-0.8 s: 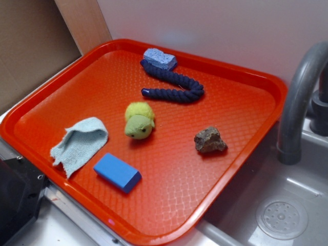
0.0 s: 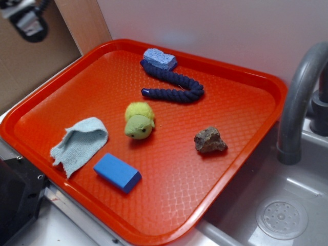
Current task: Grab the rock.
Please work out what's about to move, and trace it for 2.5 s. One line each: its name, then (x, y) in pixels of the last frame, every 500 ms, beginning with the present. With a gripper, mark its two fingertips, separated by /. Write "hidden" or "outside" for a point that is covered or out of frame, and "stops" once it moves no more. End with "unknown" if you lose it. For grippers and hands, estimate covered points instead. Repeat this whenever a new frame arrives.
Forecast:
brown rough rock: (210, 140) (210, 140) (210, 140) (210, 140) (213, 143) (218, 137)
robot's right gripper: (33, 0)/(45, 25) (151, 17)/(147, 54) (215, 77)/(196, 114) (234, 111)/(207, 145) (236, 135)/(208, 164) (230, 140)/(213, 161)

